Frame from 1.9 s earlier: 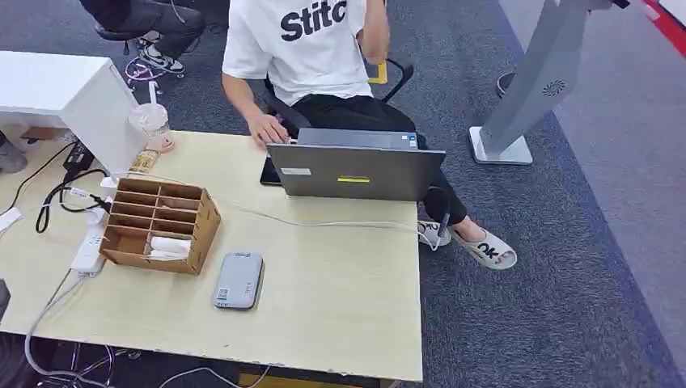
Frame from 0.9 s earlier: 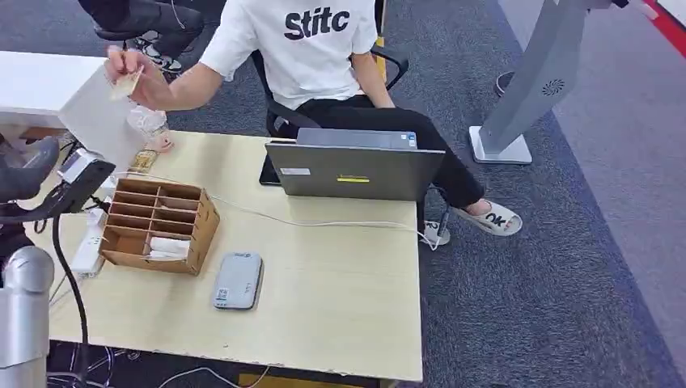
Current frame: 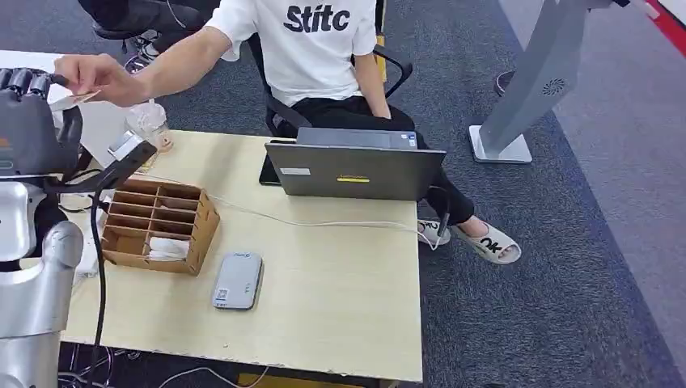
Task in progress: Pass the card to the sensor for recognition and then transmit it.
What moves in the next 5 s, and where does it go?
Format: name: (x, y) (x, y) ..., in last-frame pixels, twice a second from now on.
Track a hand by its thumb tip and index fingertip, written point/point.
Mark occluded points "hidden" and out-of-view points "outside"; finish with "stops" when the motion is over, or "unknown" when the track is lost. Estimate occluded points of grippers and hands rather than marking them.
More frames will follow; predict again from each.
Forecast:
beige card: (73, 101) hidden (166, 153) (208, 203) (231, 242) (235, 260) (228, 260) (215, 250) (179, 212) (128, 158) (127, 121)
robot hand: (71, 107)/(64, 80) (80, 107)/(81, 96) (167, 159)/(169, 147) (213, 206)/(216, 196) (234, 244)/(237, 235) (234, 262)/(236, 253) (227, 263)/(229, 253) (217, 252)/(219, 242) (183, 219)/(183, 206) (133, 171)/(128, 154) (100, 137)/(81, 102)
human hand on the left: (91, 93)/(73, 88) (199, 145)/(187, 151) (208, 173)/(202, 178) (211, 171)/(203, 175) (212, 168)/(206, 174) (213, 167)/(207, 173) (214, 167)/(208, 173) (214, 167)/(209, 173) (182, 152)/(179, 161) (129, 128)/(129, 140) (125, 117)/(125, 130)

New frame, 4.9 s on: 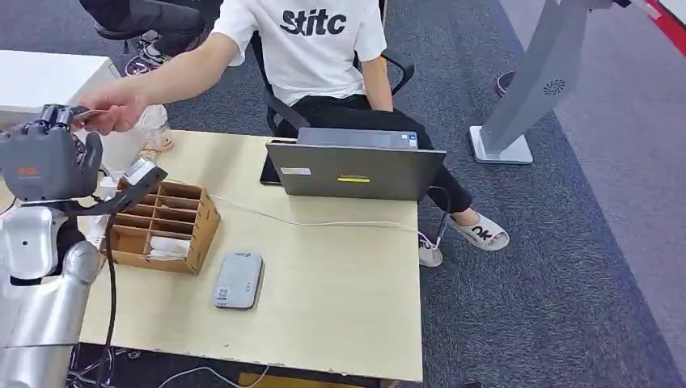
beige card: (87, 114) (248, 147) (256, 155) (256, 156) (257, 156) (255, 155) (255, 153) (257, 155) (257, 155) (256, 157) (254, 164)
brown card: hidden hidden hidden hidden hidden hidden hidden (158, 254) (157, 256) (148, 245) (135, 218)
robot hand: (92, 133)/(85, 111) (135, 161)/(85, 87) (184, 226)/(156, 150) (170, 289)/(180, 214) (144, 290)/(153, 221) (140, 287)/(145, 222) (154, 289)/(158, 226) (154, 274)/(155, 234) (144, 258)/(145, 244) (130, 245)/(128, 235) (113, 220)/(110, 210)
human hand on the left: (87, 108)/(89, 124) (242, 142)/(237, 147) (253, 146)/(246, 146) (257, 145)/(252, 147) (258, 144)/(252, 146) (257, 144)/(251, 145) (255, 143)/(249, 144) (258, 145)/(252, 146) (258, 145)/(252, 147) (256, 146)/(249, 150) (212, 149)/(200, 159)

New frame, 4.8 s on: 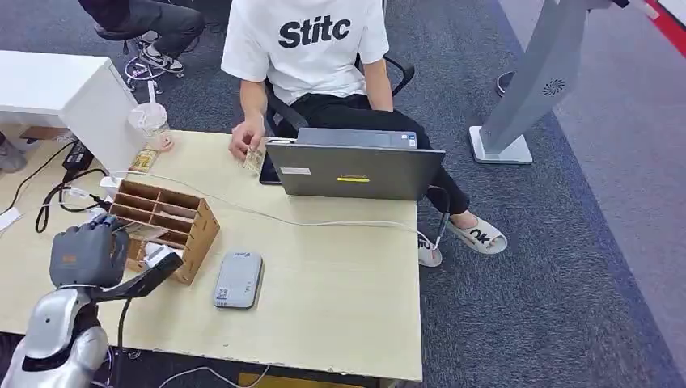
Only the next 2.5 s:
brown card: (143, 230) (123, 199) (54, 126) (44, 105) (101, 123) (196, 168)
robot hand: (122, 233)/(118, 222) (100, 201)/(99, 192) (25, 133)/(18, 119) (17, 116)/(9, 104) (31, 140)/(8, 144) (59, 190)/(16, 220)
human hand on the left: (253, 149)/(245, 155) (151, 149)/(131, 164) (64, 131)/(30, 129) (51, 102)/(31, 116) (105, 125)/(93, 145) (199, 187)/(183, 200)

